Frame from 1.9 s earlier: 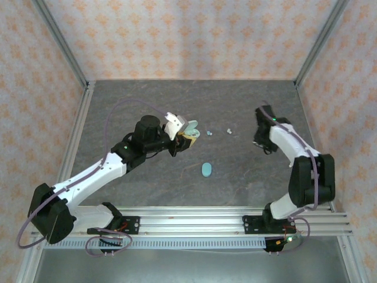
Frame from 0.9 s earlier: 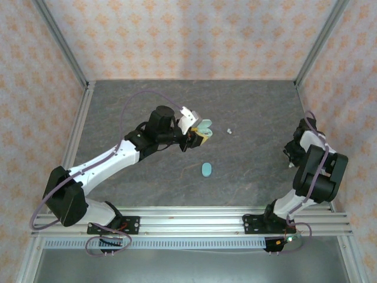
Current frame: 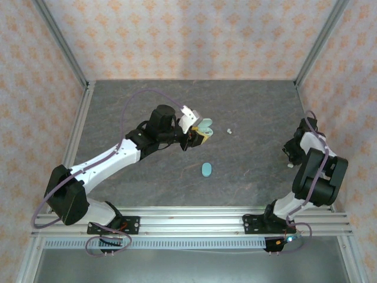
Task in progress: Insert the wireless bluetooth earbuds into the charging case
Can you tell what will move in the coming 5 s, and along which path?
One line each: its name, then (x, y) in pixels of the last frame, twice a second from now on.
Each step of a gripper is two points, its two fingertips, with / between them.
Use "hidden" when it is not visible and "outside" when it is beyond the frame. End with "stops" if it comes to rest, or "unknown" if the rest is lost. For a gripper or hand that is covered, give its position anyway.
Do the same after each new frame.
mint green charging case: (204, 128) (204, 130) (204, 130) (204, 131) (203, 132) (201, 132) (195, 134) (191, 136) stops
mint green earbud: (290, 166) (289, 167) (288, 167) (288, 167) (287, 167) hidden hidden hidden (227, 152) stops
robot's left gripper: (203, 132)/(206, 136) (203, 133)/(205, 137) (203, 135)/(206, 138) (203, 136)/(206, 139) (203, 136)/(206, 139) (201, 136)/(203, 140) (194, 140)/(197, 144) (190, 141)/(193, 144) stops
robot's right gripper: (288, 155)/(293, 161) (287, 158)/(293, 166) (286, 161)/(292, 168) (287, 164)/(292, 171) (288, 166)/(291, 170) (275, 161)/(277, 163) (236, 145)/(238, 146) (224, 151)/(227, 152) (224, 147)/(230, 148) (229, 147)/(234, 148) (231, 150)/(235, 151)

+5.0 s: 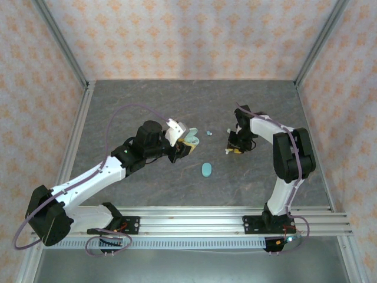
mint green charging case: (191, 137) (191, 139) (191, 139) (191, 140) (192, 138) (194, 135) (196, 133) stops
mint green earbud: (227, 151) (227, 151) (226, 152) (226, 152) (229, 147) (229, 136) (214, 134) (200, 137) hidden hidden hidden
robot's left gripper: (190, 141)/(193, 145) (189, 143)/(192, 147) (190, 143)/(193, 147) (190, 144)/(193, 148) (190, 144)/(193, 148) (192, 136)/(195, 141) (196, 135)/(198, 140) stops
robot's right gripper: (230, 150)/(235, 151) (230, 148)/(234, 150) (226, 150)/(230, 151) (226, 150)/(229, 151) (228, 147)/(230, 147) (234, 133)/(235, 134) (218, 130)/(219, 131) (202, 132)/(204, 132) (199, 132)/(200, 132) (196, 134)/(198, 134) (193, 131)/(199, 132)

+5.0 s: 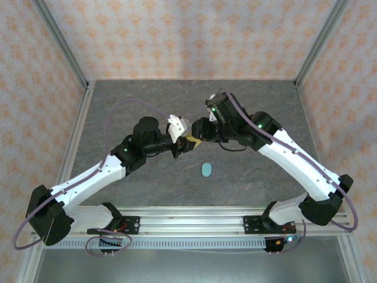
mint green charging case: (197, 131) (196, 134) (194, 138) (192, 141) (193, 143) (194, 142) (194, 141) (194, 141) (194, 139) (194, 136) (193, 135)
mint green earbud: hidden (200, 138) (197, 142) (196, 145) (197, 146) (197, 146) (197, 145) (197, 145) (197, 144) (198, 140) (196, 139)
robot's left gripper: (197, 134)/(199, 139) (195, 137)/(198, 142) (189, 142)/(192, 147) (191, 145)/(193, 149) (192, 146)/(195, 150) (192, 145)/(195, 149) (192, 144)/(195, 148) (192, 144)/(195, 148) (192, 143)/(195, 147) (193, 140)/(196, 144) (192, 138)/(195, 143)
robot's right gripper: (193, 131)/(199, 132) (216, 114)/(223, 115) (226, 122)/(232, 123) (225, 127)/(229, 127) (226, 126)/(230, 126) (226, 130)/(231, 130) (228, 130)/(232, 130) (228, 131)/(231, 131) (228, 125)/(230, 125) (224, 120)/(226, 121) (200, 132)/(201, 132)

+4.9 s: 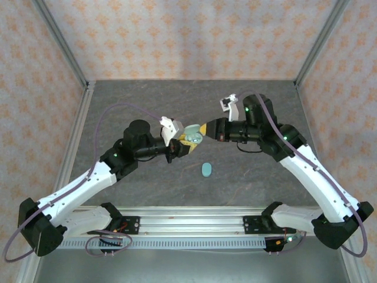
mint green charging case: (193, 135) (192, 135) (192, 135) (192, 135) (193, 135) (194, 133) (197, 131) (196, 129) (188, 129) (177, 129) (166, 130)
robot's left gripper: (192, 138)/(195, 143) (192, 138)/(194, 143) (193, 139)/(195, 144) (192, 139)/(195, 144) (192, 139)/(195, 144) (193, 137)/(195, 141) (197, 132)/(199, 136) (197, 130)/(199, 134) (194, 123)/(203, 140) (163, 117)/(181, 133) (139, 135)/(161, 144)
robot's right gripper: (203, 129)/(204, 129) (198, 134)/(199, 134) (197, 134)/(199, 134) (195, 134)/(200, 134) (200, 126)/(208, 126) (196, 118)/(206, 122) (197, 124)/(204, 130) (197, 122)/(199, 126) (197, 121)/(199, 124) (204, 119)/(206, 122) (163, 126)/(166, 128)

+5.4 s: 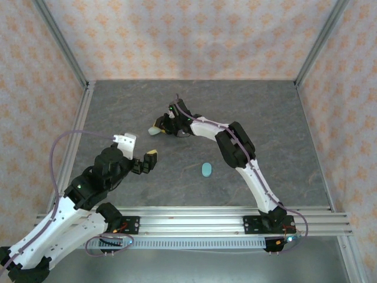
blue charging case: (206, 170) (206, 170) (206, 170) (206, 170) (206, 170) hidden hidden (203, 153) (196, 147) hidden hidden
robot's left gripper: (132, 143)/(154, 151) (129, 143)/(152, 150) (138, 143)/(160, 151) (178, 151)/(198, 159) (198, 163)/(216, 169) (200, 170)/(213, 175) (203, 170)/(210, 174) (202, 158)/(207, 162) (194, 149)/(198, 154) (180, 165)/(186, 165) (174, 164)/(188, 161)
robot's right gripper: (155, 126)/(158, 128) (156, 125)/(162, 128) (180, 120)/(188, 124) (223, 146)/(232, 151) (228, 148)/(237, 154) (228, 150)/(237, 156) (227, 149)/(235, 155) (222, 146)/(229, 152) (206, 146)/(213, 151) (213, 151)/(220, 158) (211, 157)/(221, 160)

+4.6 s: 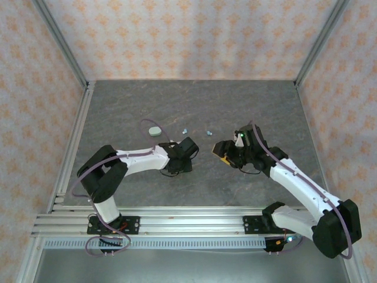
blue charging case: hidden hidden hidden (182, 163) (182, 163) hidden hidden hidden (182, 147) (181, 152) (181, 153)
robot's left gripper: (179, 168)/(187, 166) (168, 159)/(184, 156) (128, 157)/(144, 150) (126, 159)/(142, 153) (132, 158)/(147, 154) (138, 155)/(152, 152) (138, 155)/(152, 152) (140, 155)/(153, 152) (152, 147)/(162, 144) (170, 147)/(178, 144) (179, 149)/(183, 147)
robot's right gripper: (214, 151)/(221, 157) (208, 160)/(218, 161) (177, 165)/(188, 162) (176, 165)/(187, 160) (178, 163)/(188, 158) (179, 163)/(193, 160) (177, 166)/(191, 163) (181, 165)/(188, 162) (184, 154)/(189, 150) (181, 158)/(185, 154) (182, 157)/(186, 153)

